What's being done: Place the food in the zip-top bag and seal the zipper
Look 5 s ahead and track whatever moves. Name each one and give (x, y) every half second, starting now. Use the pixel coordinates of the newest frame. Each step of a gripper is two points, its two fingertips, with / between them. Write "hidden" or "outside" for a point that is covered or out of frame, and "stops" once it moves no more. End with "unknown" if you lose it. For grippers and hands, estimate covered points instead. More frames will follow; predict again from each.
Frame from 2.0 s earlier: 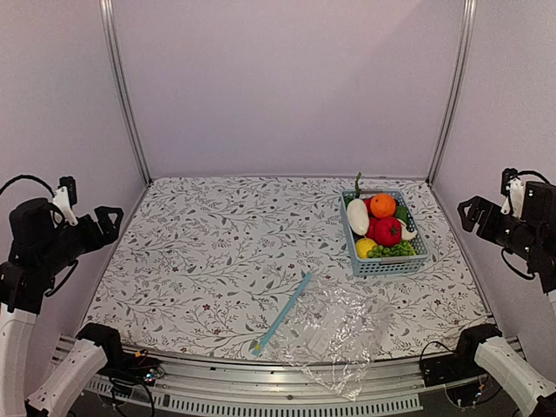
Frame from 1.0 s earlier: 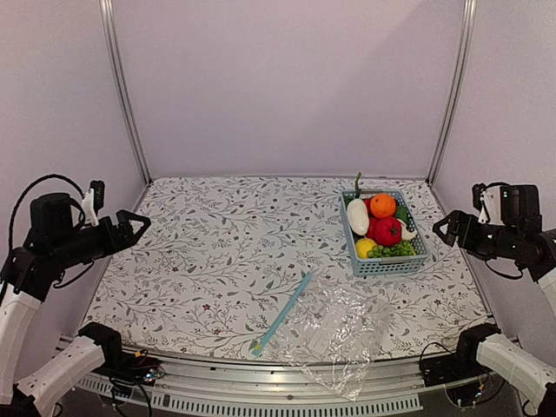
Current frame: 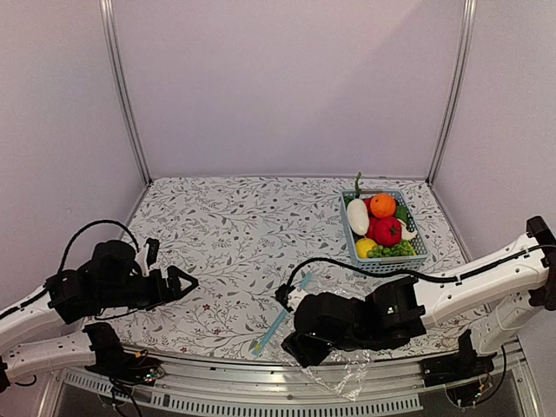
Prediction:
clear zip-top bag with blue zipper: (328, 331) (327, 331) (321, 332) (321, 330) (312, 324) (307, 322) (303, 322) (302, 322) (301, 322) (294, 323) (298, 326)
robot's left gripper: (174, 293)/(198, 284) (175, 296)/(200, 286) (179, 298)/(203, 287) (186, 298)/(207, 286) (212, 305)/(233, 298) (233, 300)/(243, 295) (237, 295)/(241, 293) (240, 298)/(242, 296) (238, 299)/(239, 299) (233, 286)/(234, 286) (246, 280)/(247, 280)
robot's right gripper: (286, 343)/(308, 324) (274, 364)/(290, 346) (277, 361)/(280, 357) (280, 341)/(280, 341) (269, 318)/(269, 318) (266, 316)/(266, 316) (261, 314)/(261, 314) (260, 314)/(260, 314) (257, 317)/(268, 312) (278, 288)/(308, 273) (288, 246)/(313, 236)

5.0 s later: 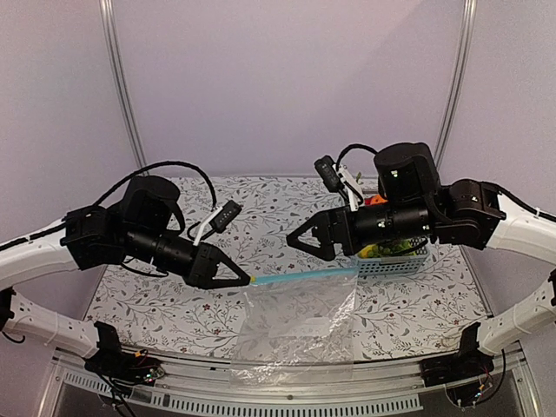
clear zip-top bag with blue zipper: (298, 327) (295, 339) (304, 339) (311, 342) (310, 336) (310, 336) (307, 338) (307, 341) (309, 343) stops
robot's left gripper: (247, 280)/(248, 281) (242, 300)/(242, 300) (241, 307)/(241, 307) (241, 304)/(240, 309) (238, 290)/(237, 307) (242, 293)/(242, 297) (244, 295)/(244, 296) (247, 298)/(247, 298) (247, 299)/(247, 299) (249, 298)/(249, 303) (252, 297)/(252, 301)
robot's right gripper: (288, 242)/(312, 234) (299, 295)/(312, 275) (275, 321)/(284, 298) (268, 320)/(269, 319) (273, 308)/(273, 308) (272, 305)/(272, 305) (267, 305)/(274, 293) (255, 296)/(262, 288) (255, 291)/(257, 288) stops

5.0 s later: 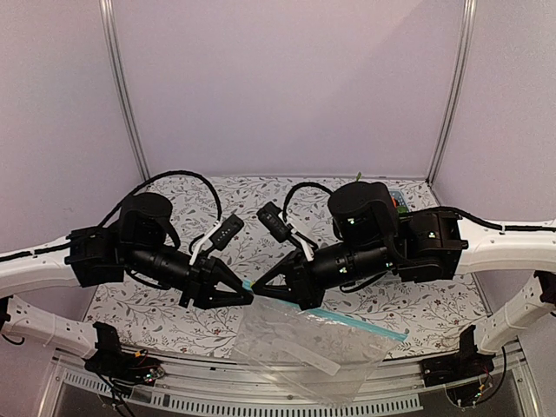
clear zip-top bag with blue zipper: (312, 343) (310, 341) (306, 342) (304, 344) (303, 345) (300, 344) (298, 343) (293, 339) (287, 335) (281, 330) (272, 319)
robot's left gripper: (252, 296)/(252, 301) (252, 297)/(252, 298) (250, 295)/(250, 295) (250, 293)/(250, 293) (249, 292)/(249, 292) (247, 289)/(248, 290) (246, 284)/(246, 284) (244, 279)/(244, 280) (241, 273)/(241, 273) (235, 265)/(235, 265) (227, 256)/(227, 256)
robot's right gripper: (255, 290)/(255, 289) (254, 289)/(255, 288) (253, 287)/(254, 286) (254, 287)/(255, 286) (256, 289)/(257, 288) (259, 289)/(260, 288) (261, 288)/(262, 287) (264, 287)/(265, 286) (268, 287)/(268, 286) (271, 288)/(272, 287) (277, 288)/(278, 287)

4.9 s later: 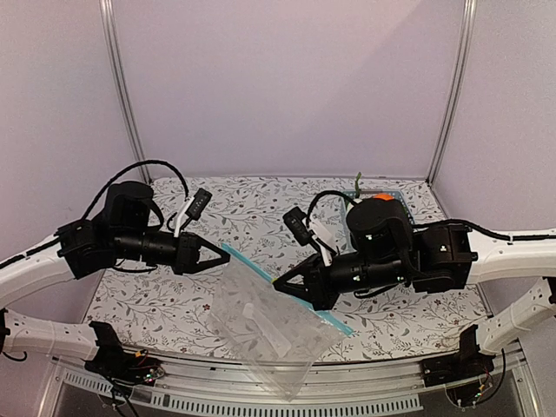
clear zip-top bag with blue zipper: (274, 321) (267, 308) (257, 299) (255, 295) (252, 291) (253, 291) (260, 299) (265, 303) stops
robot's left gripper: (228, 256)/(228, 256) (222, 245)/(222, 245) (214, 238)/(214, 238) (208, 234)/(208, 234) (205, 232)/(205, 232) (211, 236)/(211, 236) (227, 263)/(227, 264) (229, 272)/(229, 272) stops
robot's right gripper: (276, 287)/(277, 287) (284, 285)/(285, 284) (290, 285)/(290, 285) (297, 289)/(298, 288) (302, 289)/(303, 289) (307, 290)/(329, 273) (301, 264)/(324, 246) (286, 264)/(305, 249) (283, 267)/(299, 253) (280, 269)/(294, 256) (278, 267)/(288, 256)

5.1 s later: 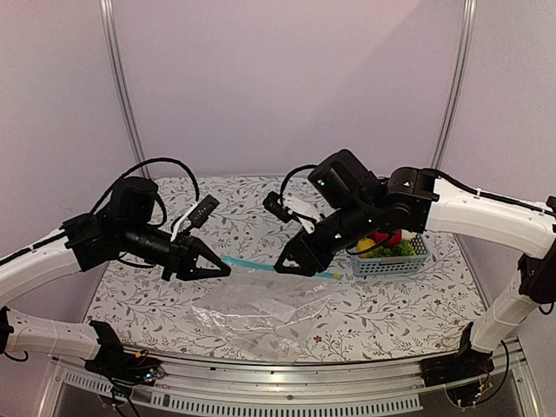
clear zip-top bag with blue zipper: (264, 303) (264, 304) (265, 305) (264, 307) (262, 308) (258, 310) (256, 311) stops
robot's right gripper: (277, 269)/(287, 258) (277, 270)/(285, 260) (298, 260)/(310, 245) (291, 267)/(305, 252) (286, 273)/(299, 258) (282, 273)/(292, 263) (275, 273)/(281, 266) (272, 273)/(279, 265) (277, 263)/(284, 254) (274, 268)/(281, 260) (272, 272)/(278, 263)

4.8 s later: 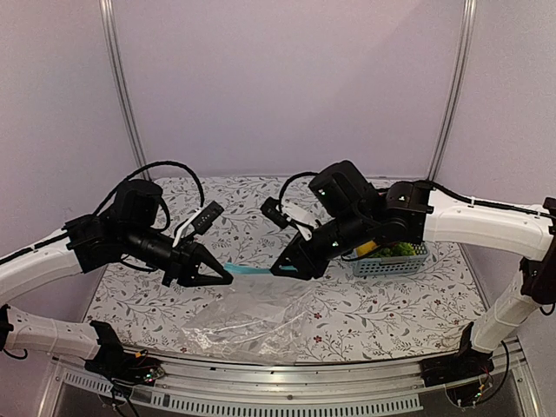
clear zip-top bag with blue zipper: (254, 312) (252, 313) (250, 313) (249, 314) (249, 314) (248, 314) (248, 314) (260, 290) (318, 236) (314, 252) (303, 254)
robot's left gripper: (231, 281)/(231, 281) (231, 281)/(231, 281) (232, 282)/(232, 282) (232, 281)/(232, 281) (232, 280)/(232, 280) (232, 279)/(232, 280) (232, 279)/(232, 280) (226, 229)/(237, 243) (198, 204)/(217, 210) (249, 257)/(267, 264) (261, 258)/(282, 264)
robot's right gripper: (273, 271)/(280, 262) (266, 275)/(271, 267) (262, 276)/(266, 269) (259, 276)/(261, 271) (255, 282)/(256, 279) (252, 283)/(257, 275) (255, 273)/(255, 272) (281, 245)/(281, 245) (342, 206)/(342, 206) (302, 235)/(302, 235) (282, 237)/(282, 237)

